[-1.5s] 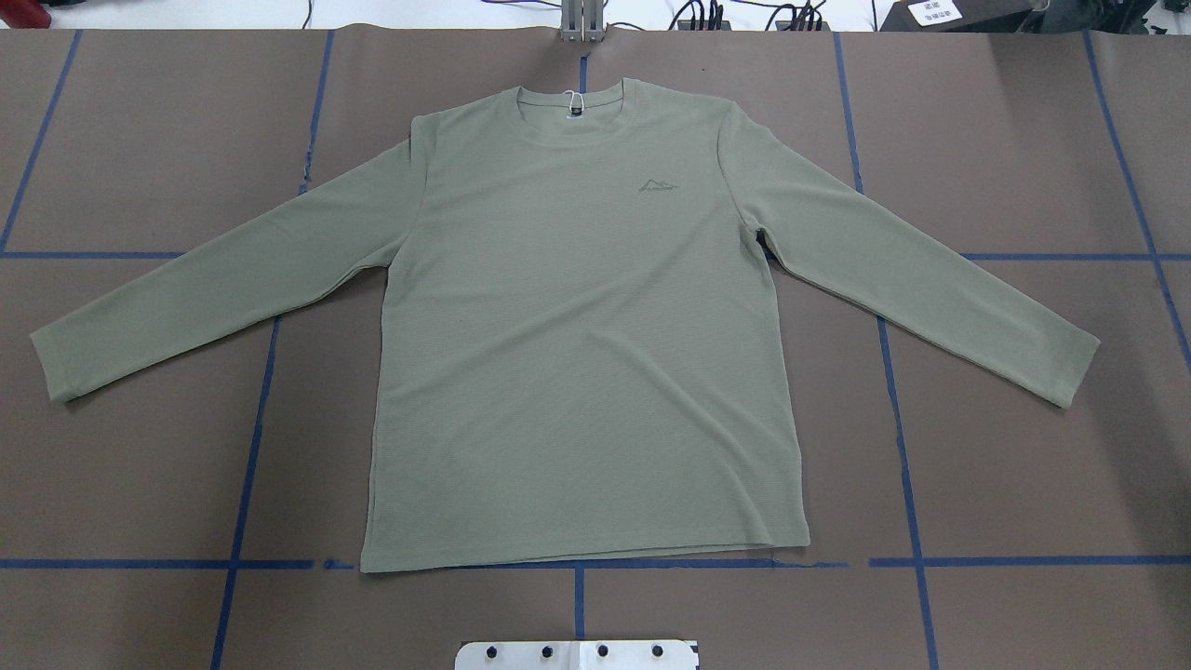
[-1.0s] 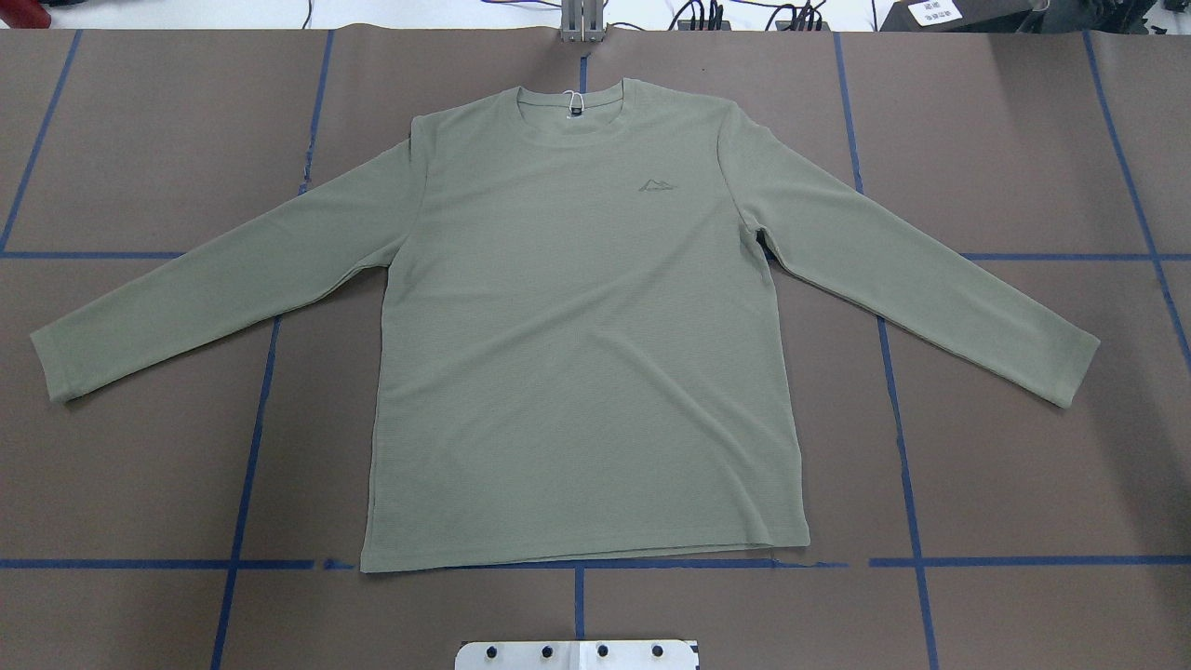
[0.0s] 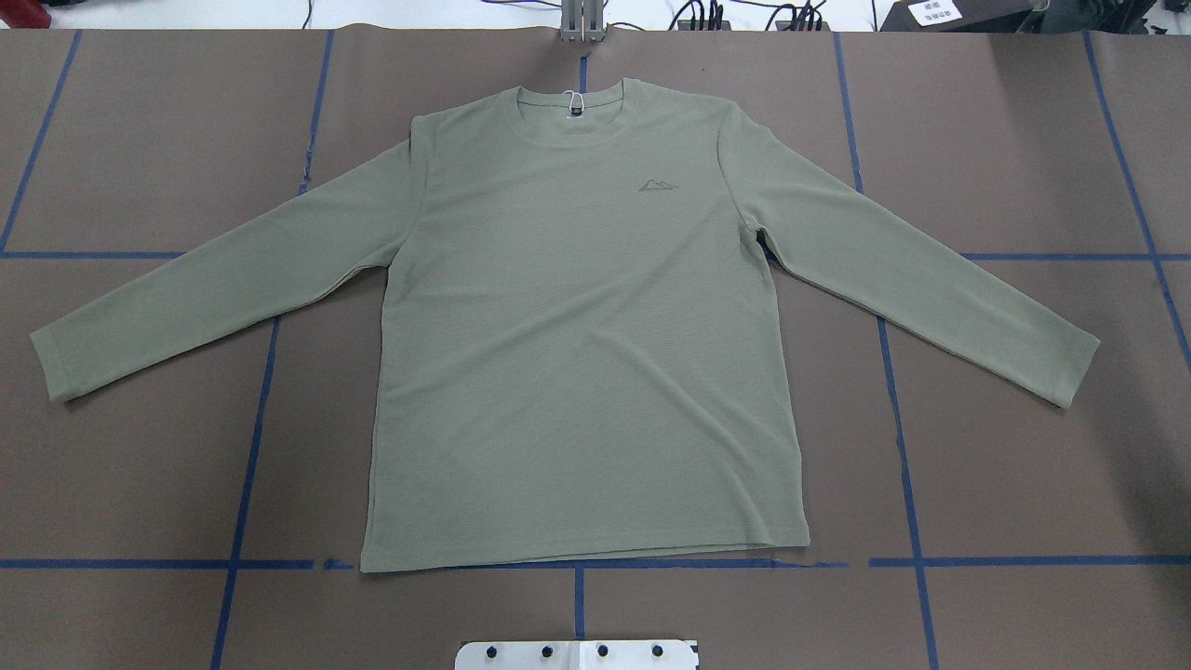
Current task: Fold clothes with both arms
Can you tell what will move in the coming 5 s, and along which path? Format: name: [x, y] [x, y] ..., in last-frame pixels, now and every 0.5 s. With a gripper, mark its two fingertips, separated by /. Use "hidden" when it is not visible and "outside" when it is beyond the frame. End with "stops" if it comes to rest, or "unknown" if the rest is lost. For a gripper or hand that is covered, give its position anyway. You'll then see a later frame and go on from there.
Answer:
robot's right gripper: outside [1182, 285]/outside [1100, 311]/[1151, 312] [1066, 329]/[1114, 327] [1066, 340]/[1109, 338] [1065, 344]/[1107, 341] [1065, 345]/[1105, 343] [1065, 346]/[1102, 344] [1065, 342]/[1089, 340] [1072, 340]/[1074, 340] [1054, 321]/[1056, 321]

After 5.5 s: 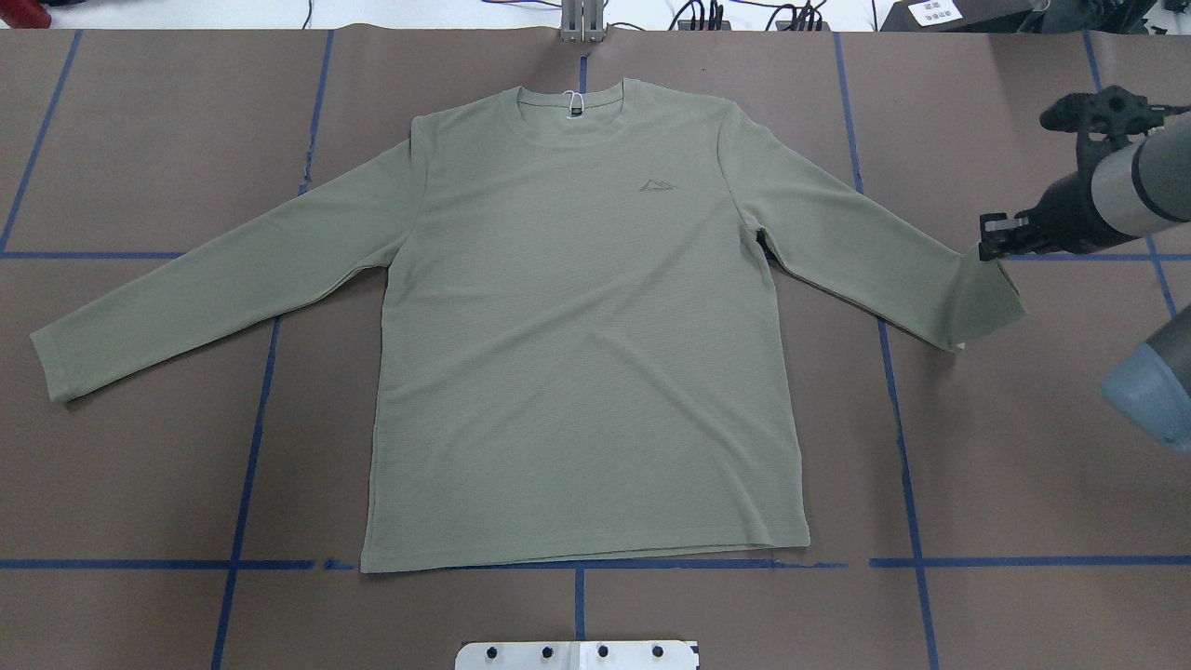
green long-sleeve shirt: [569, 320] [552, 321] [540, 325] stops
robot's left gripper: outside outside outside outside outside outside outside outside outside/[35, 326] [29, 336]/[83, 377] [40, 360]/[90, 401]
robot's right gripper: [978, 252]/[980, 252] [811, 170]/[813, 170] [584, 105]/[586, 106] [452, 155]/[455, 155] [419, 178]/[423, 180] [380, 133]/[443, 158] [482, 58]/[560, 76] [716, 45]/[793, 41] [961, 109]/[1033, 95] [1081, 170]/[1153, 150] [1091, 179]/[1164, 158]

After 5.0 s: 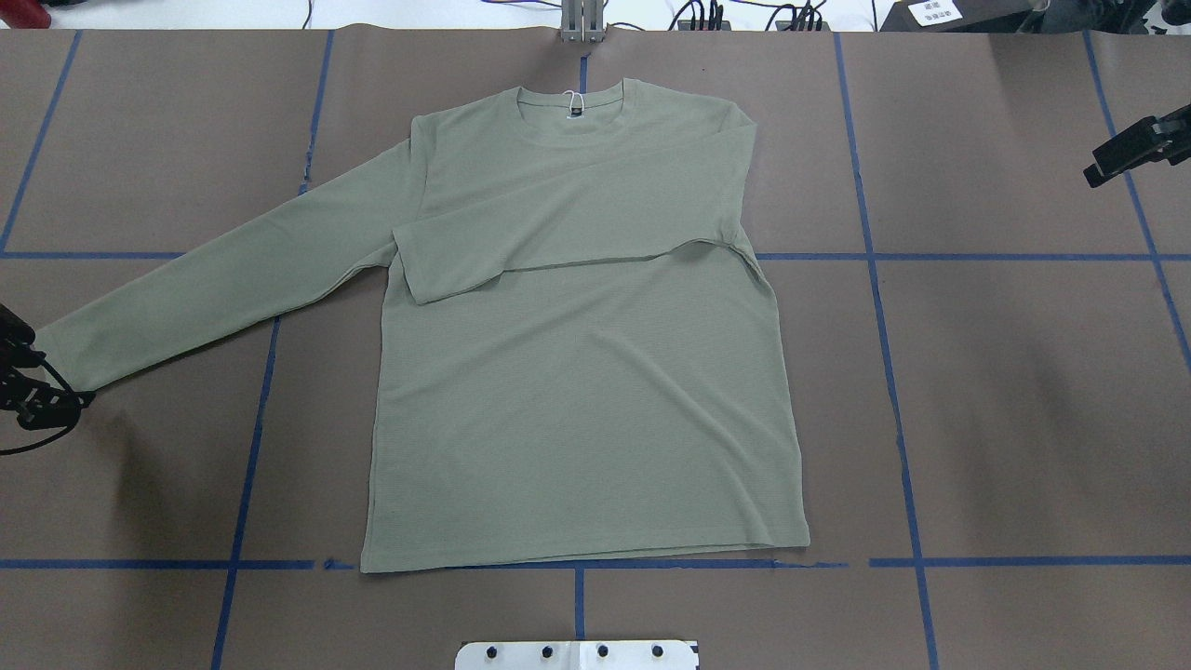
green long-sleeve shirt: [536, 328] [536, 328] [536, 328] [536, 328] [541, 328] [551, 328] [566, 328] [577, 330] stops
robot's left gripper: [39, 359]/[90, 401] [53, 375]/[80, 397] [49, 379]/[76, 401] [55, 386]/[69, 399] [77, 362]/[79, 364] [142, 249]/[144, 250] [324, 154]/[326, 154] [523, 174]/[525, 174] [637, 191]/[640, 191] [676, 209]/[678, 208] [702, 234]/[729, 231]
robot's right gripper: [1091, 179]/[1164, 158] [1094, 180]/[1167, 159] [1094, 181]/[1168, 160] [1094, 180]/[1167, 159] [1101, 183]/[1174, 161] [1176, 202]/outside outside outside stops

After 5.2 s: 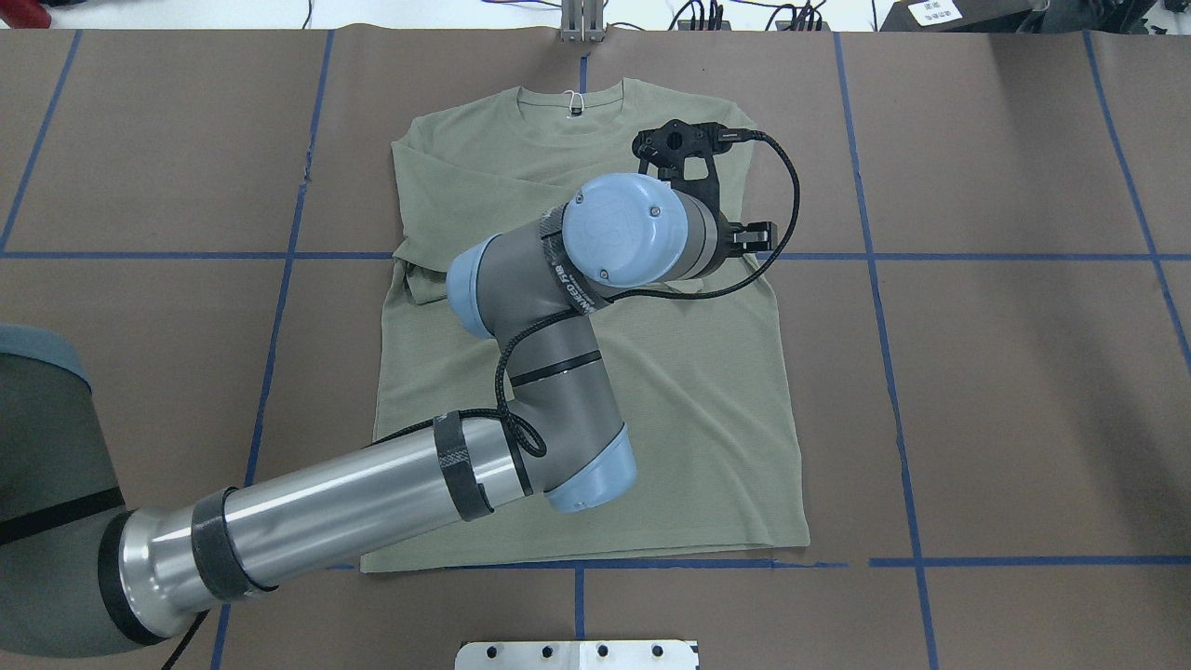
robot's left gripper: [693, 241]/[748, 239] [574, 196]/[648, 208] [410, 162]/[478, 193] [284, 140]/[346, 181] [268, 145]/[328, 186] stops
robot's right gripper: outside [1159, 179]/outside [924, 162]/[994, 141] [732, 191]/[803, 177] [631, 218]/[693, 211] [603, 235]/[656, 229] [607, 239]/[646, 233] [614, 247]/[643, 241] [633, 244]/[633, 244] [664, 226]/[664, 226] [723, 216]/[724, 216]

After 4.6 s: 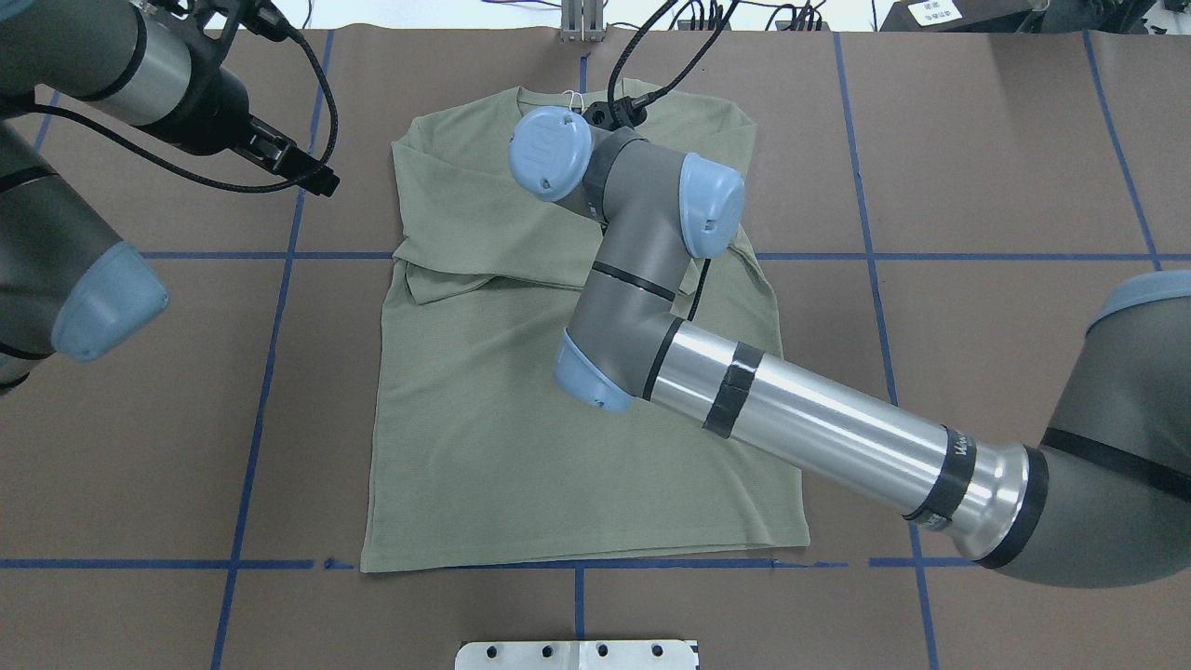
robot's left gripper: [270, 147]/[332, 187] [271, 147]/[333, 186] [273, 146]/[335, 185] [277, 150]/[342, 187] [322, 228]/[393, 251] [359, 351]/[432, 360] [382, 475]/[450, 464] [375, 520]/[426, 507] [354, 537]/[405, 524] [353, 548]/[404, 537] [359, 550]/[401, 540]
robot's right gripper: [671, 225]/[672, 225] [728, 214]/[728, 213] [747, 200]/[748, 199] [708, 204]/[744, 190] [735, 252]/[804, 244] [793, 332]/[867, 347] [774, 418]/[846, 445] [754, 441]/[825, 470] stops

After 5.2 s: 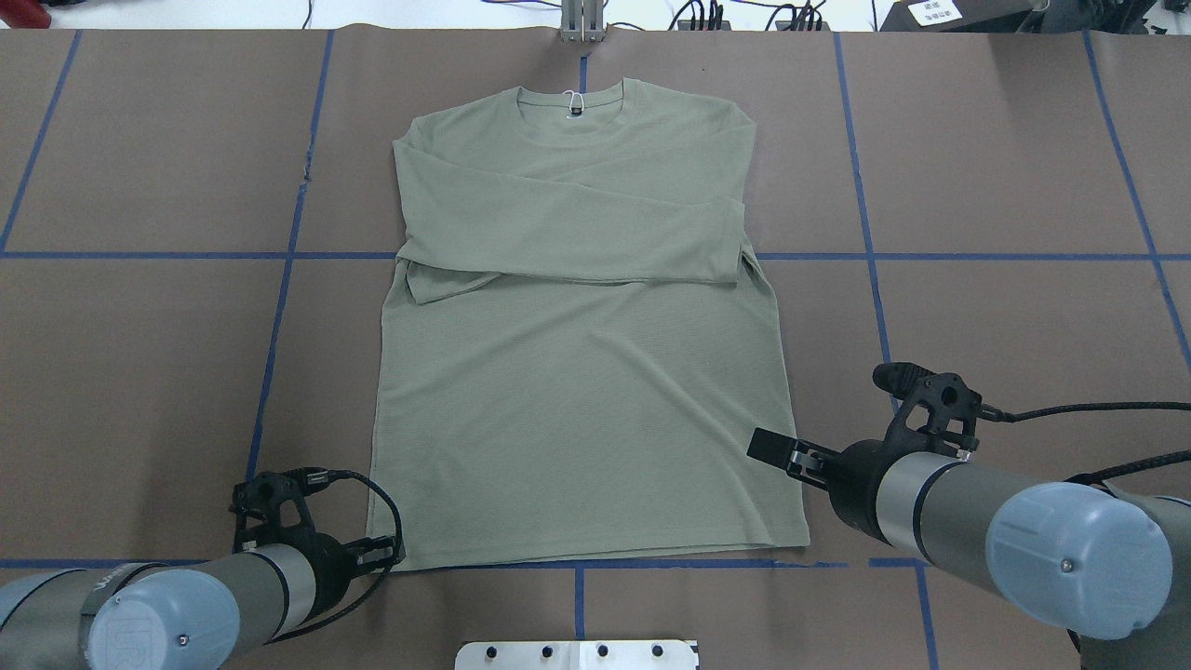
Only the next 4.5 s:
robot's left gripper: [362, 550]/[399, 541] [362, 551]/[400, 542] [365, 557]/[400, 549] [374, 560]/[397, 556] [390, 555]/[392, 554] [402, 554]/[405, 553] [405, 544]/[408, 543] [404, 528]/[405, 527] [400, 521]/[402, 520] [400, 519]/[402, 518]
robot's right gripper: [755, 443]/[826, 470] [755, 443]/[826, 470] [755, 443]/[826, 470] [755, 444]/[826, 472] [758, 448]/[829, 475] [771, 463]/[836, 497] [767, 475]/[828, 508] [784, 504]/[846, 536] [780, 522]/[830, 544] [774, 523]/[819, 543]

